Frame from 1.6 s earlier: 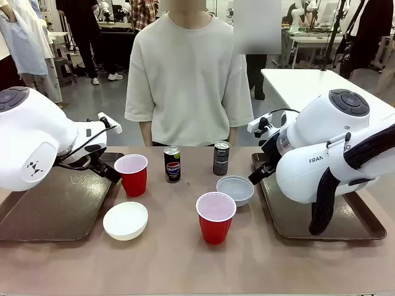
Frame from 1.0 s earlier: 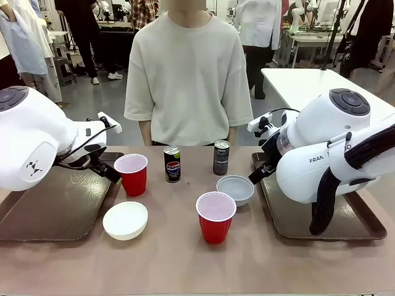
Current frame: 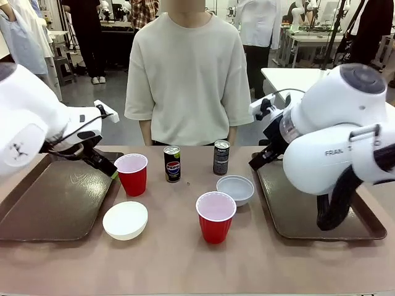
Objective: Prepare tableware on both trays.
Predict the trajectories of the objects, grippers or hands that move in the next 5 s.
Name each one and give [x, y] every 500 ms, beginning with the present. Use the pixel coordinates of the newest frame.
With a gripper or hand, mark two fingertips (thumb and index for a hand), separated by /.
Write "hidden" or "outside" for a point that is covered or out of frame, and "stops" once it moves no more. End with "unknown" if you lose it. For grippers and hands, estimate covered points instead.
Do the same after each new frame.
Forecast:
red plastic cup: [216, 217] [216, 217] [216, 217] [216, 217] [216, 217] [216, 217] [216, 217] [216, 217] [217, 216] [183, 111] [186, 65]
hand on the right: outside outside outside outside outside [212, 135]/[211, 144] [209, 152]/[219, 163] [206, 173]/[229, 186] [202, 195]/[238, 210] [193, 99]/[187, 120] [204, 60]/[175, 70]
robot's left gripper: [115, 176]/[94, 162] [92, 176]/[70, 162] [95, 179]/[76, 167] [65, 165]/[66, 168] [42, 133]/[40, 150] [38, 136]/[33, 153] [38, 136]/[33, 154] [39, 137]/[34, 153] [80, 151]/[63, 157] [112, 201]/[90, 194] [113, 203]/[91, 195]
robot's right gripper: [276, 152]/[253, 167] [297, 145]/[268, 161] [285, 161]/[258, 171] [312, 168]/[298, 152] [337, 159]/[330, 136] [349, 162]/[341, 139] stops

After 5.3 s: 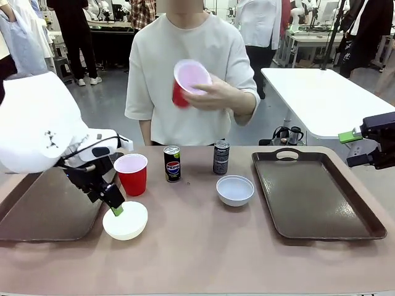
red plastic cup: [191, 83] [253, 129] [315, 175] stops
red plastic cup: [131, 175] [131, 175] [131, 175] [131, 175] [131, 175] [131, 175] [131, 175] [131, 175] [131, 175] [112, 170] [80, 161]
white bowl: [125, 221] [125, 221] [125, 221] [127, 217] [107, 199] [80, 178] [53, 157] [50, 166] [53, 183] [51, 191] [45, 192]
hand on the left: outside outside outside outside outside outside [151, 145]/[144, 152] [150, 153]/[140, 162] [149, 162]/[135, 173] [127, 162]/[108, 171] [91, 155]/[68, 161]
hand on the right: [205, 74]/[192, 87] [248, 120]/[266, 119] [291, 166]/[340, 150] outside outside outside outside outside outside outside outside
robot's left gripper: [118, 211]/[97, 199] [120, 216]/[104, 207] [122, 217]/[112, 211] [119, 211]/[118, 210] [117, 203]/[116, 202] [82, 157]/[80, 156] [35, 154]/[33, 154] [37, 159]/[35, 159] [42, 184]/[39, 184] [50, 186]/[24, 185] [42, 183]/[22, 181]

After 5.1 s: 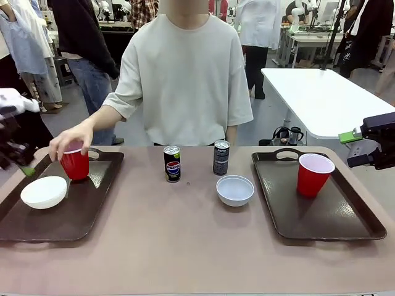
hand on the left: [83, 154]/[60, 159] [87, 123]/[75, 131] outside outside outside outside outside outside outside outside outside
hand on the right: outside outside outside outside outside outside outside outside [217, 137]/[227, 148] [213, 153]/[227, 164] [209, 148]/[219, 156]
robot's left gripper: [33, 175]/[12, 171] outside outside outside outside outside outside outside outside stops
robot's right gripper: [349, 163]/[340, 140] [349, 163]/[340, 140] [349, 163]/[340, 140] [349, 163]/[340, 140] [357, 163]/[344, 141] [323, 165]/[292, 152] [289, 161]/[259, 150] [291, 165]/[260, 157] [276, 171]/[245, 168] [272, 168]/[243, 165] [298, 191]/[263, 191]

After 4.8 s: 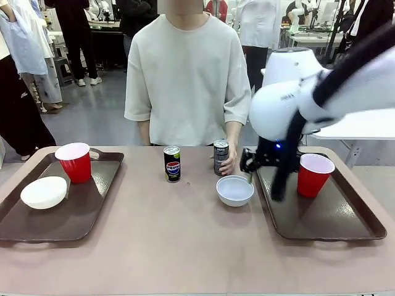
black Pepsi can: [221, 158] [216, 139] [211, 120] [216, 116] [280, 160] stops
hand on the right: [210, 157]/[222, 164] [207, 136]/[215, 144] [203, 115]/[209, 123] [206, 110]/[217, 115] [278, 146]/[272, 160] [276, 138]/[275, 150] outside outside outside outside outside
robot's right gripper: [280, 180]/[249, 178] [313, 198]/[276, 197] [311, 199]/[274, 198] [309, 199]/[273, 198] [307, 196]/[271, 195] [294, 189]/[260, 188] [271, 188]/[240, 186] [252, 188]/[241, 186] [248, 190]/[247, 190] [248, 190]/[247, 190] [253, 185]/[252, 186]

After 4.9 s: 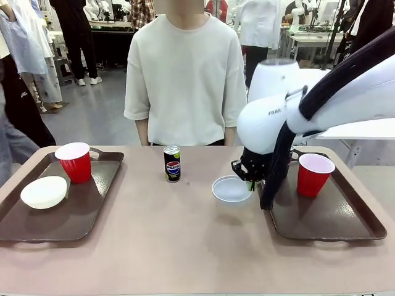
pale blue bowl: [232, 191] [253, 182] [274, 173] [289, 177] [302, 185] [308, 194] [301, 205] [299, 208] stops
black Pepsi can: [172, 164] [172, 164] [172, 164] [145, 165] [111, 167] [88, 171] [85, 179] stops
hand on the left: outside outside [169, 131]/[163, 140] [145, 142]/[138, 149] [115, 156]/[107, 160] [95, 168]/[86, 171] [99, 165]/[90, 168] [131, 117]/[125, 123] outside outside outside
robot's right gripper: [251, 189]/[250, 189] [259, 169]/[258, 169] [283, 166]/[281, 166] [339, 170]/[337, 170] [333, 176]/[332, 176] [326, 193]/[325, 192] [325, 203]/[312, 203] [327, 194]/[311, 194] [342, 173]/[317, 167] [382, 136]/[372, 100] outside

